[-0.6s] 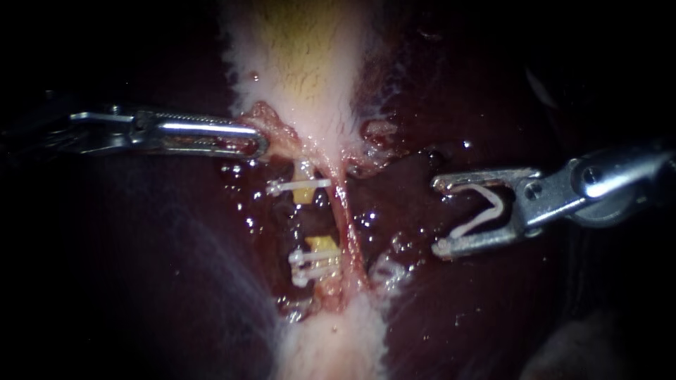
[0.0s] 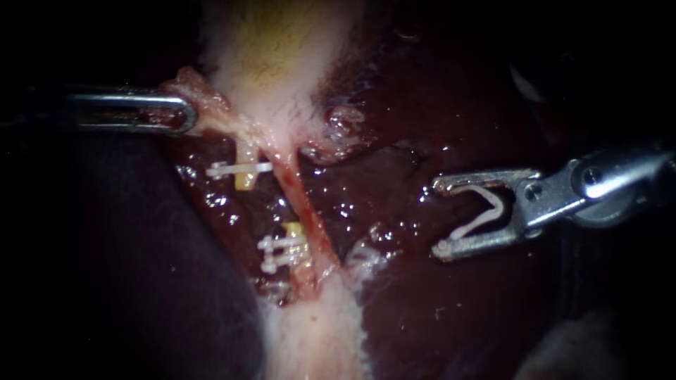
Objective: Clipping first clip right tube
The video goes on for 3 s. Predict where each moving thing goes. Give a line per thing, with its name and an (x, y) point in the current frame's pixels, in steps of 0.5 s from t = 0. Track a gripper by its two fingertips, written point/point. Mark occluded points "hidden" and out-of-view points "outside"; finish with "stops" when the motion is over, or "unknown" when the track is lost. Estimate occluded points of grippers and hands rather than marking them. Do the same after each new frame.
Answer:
white surgical clip: (474, 213) (410, 223) (345, 232) (307, 258) (307, 285) (303, 296) (300, 287)
red tissue tube: (307, 214) (306, 213) (305, 211) (303, 214) (299, 225) (294, 234) (293, 231)
left gripper: (195, 111)/(193, 121) (198, 117)/(196, 127) (201, 122)/(199, 133) stops
right gripper: (433, 184)/(433, 251) (373, 197)/(372, 259) (313, 210)/(311, 266) (283, 232)/(272, 287) (268, 261)/(269, 319) (265, 274)/(265, 331) (259, 285)/(259, 307)

